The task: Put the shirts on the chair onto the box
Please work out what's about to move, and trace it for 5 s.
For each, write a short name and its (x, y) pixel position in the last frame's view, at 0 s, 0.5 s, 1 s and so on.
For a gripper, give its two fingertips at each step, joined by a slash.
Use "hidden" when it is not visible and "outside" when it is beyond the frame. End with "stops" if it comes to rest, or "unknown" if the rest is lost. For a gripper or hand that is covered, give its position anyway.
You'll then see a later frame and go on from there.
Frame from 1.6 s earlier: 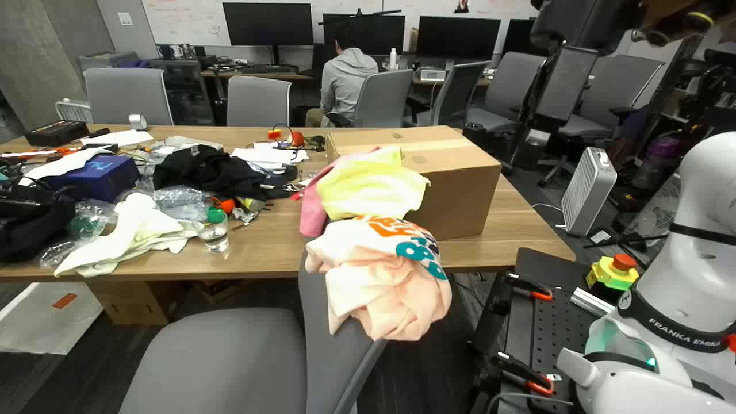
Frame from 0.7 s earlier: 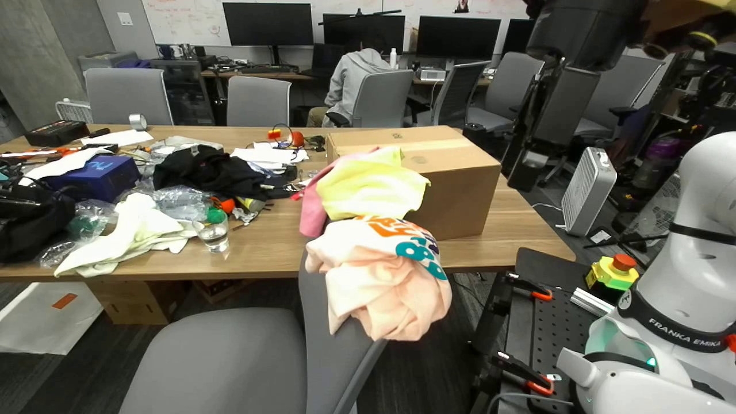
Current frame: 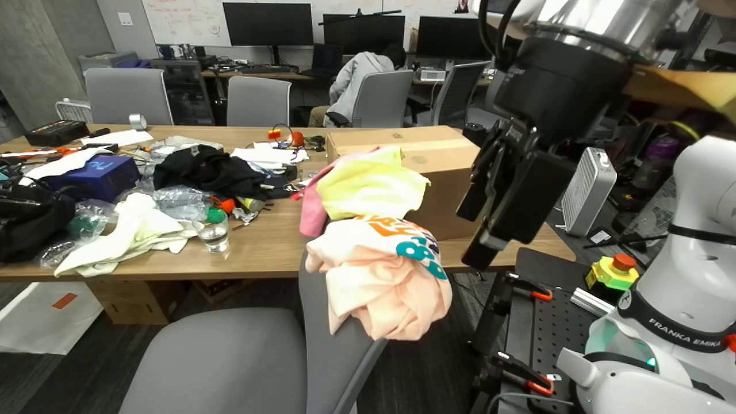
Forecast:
peach printed shirt: (378, 275) (378, 275) (378, 275) (378, 275) (377, 274) (375, 272) (363, 265) (332, 239) (331, 167) (331, 96) (349, 49)
gripper: (464, 215)/(472, 258) (450, 255)/(458, 315) (431, 266)/(436, 334) (413, 250)/(413, 315) (404, 236)/(401, 299) (399, 244)/(397, 285) (391, 255)/(390, 263) (337, 145)/(335, 151) outside outside outside

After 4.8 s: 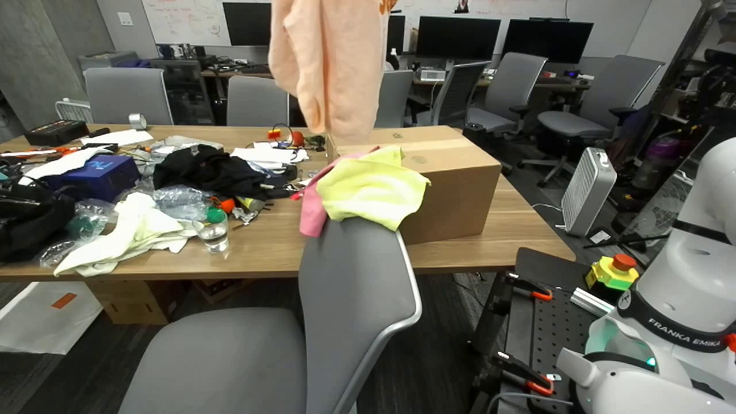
peach printed shirt: (330, 53) (377, 44) (423, 35) (434, 51) (424, 151) stops
gripper: outside outside outside outside outside outside/(394, 8) (409, 66)/(367, 81) (409, 143)/(380, 174) (406, 161)/(385, 197) (401, 155)/(382, 192) (394, 168)/(377, 204)

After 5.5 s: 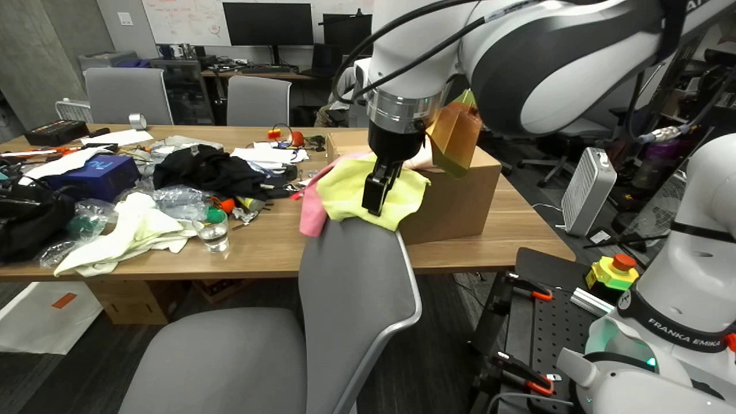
yellow shirt: (371, 189) (370, 190) (366, 189) (336, 164) (318, 127) (320, 70) (338, 26) (394, 20) (437, 24) (452, 69) (440, 137)
gripper: (392, 175)/(375, 211) (391, 179)/(373, 214) (384, 191)/(375, 208) (368, 179)/(365, 185) (321, 75)/(316, 79) outside outside outside outside outside outside

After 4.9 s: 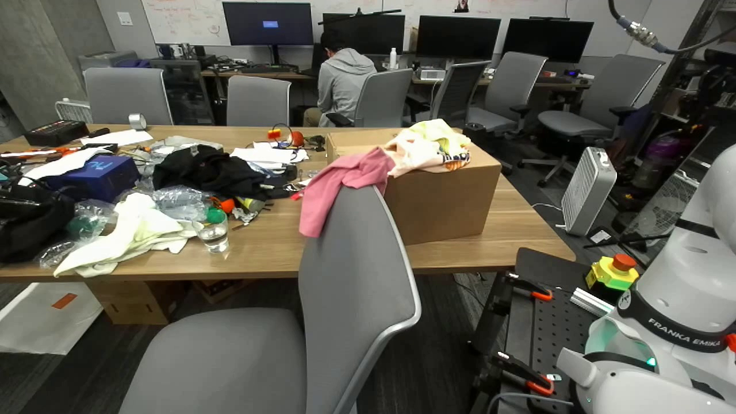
gripper: outside (440, 5)/(398, 20) (423, 63)/(386, 80) (422, 109)/(390, 132) (412, 149)/(382, 173) (393, 165)/(364, 188) (387, 143)/(359, 168) (389, 141)/(361, 166) (392, 155)/(364, 179) (391, 155)/(363, 178) (381, 165)/(367, 176)

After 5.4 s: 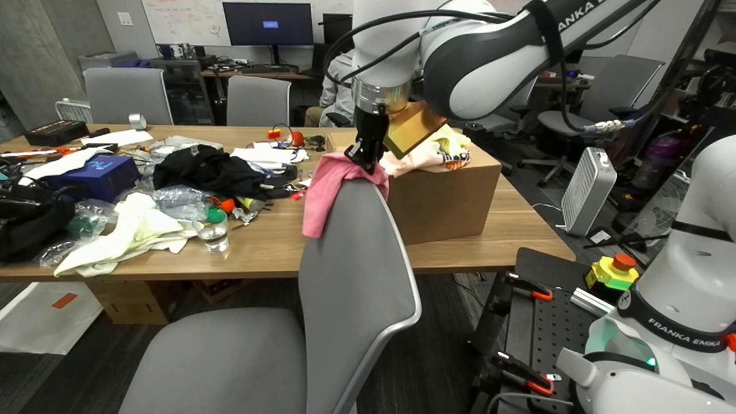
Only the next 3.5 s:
pink shirt: (340, 186) (338, 171) (312, 112) (327, 95) (354, 72) (384, 101) (397, 145) (397, 146)
gripper: (372, 168)/(370, 170) (344, 122)/(341, 123) (328, 36)/(324, 37) (340, 20)/(336, 20) outside outside outside (426, 37)/(384, 43)

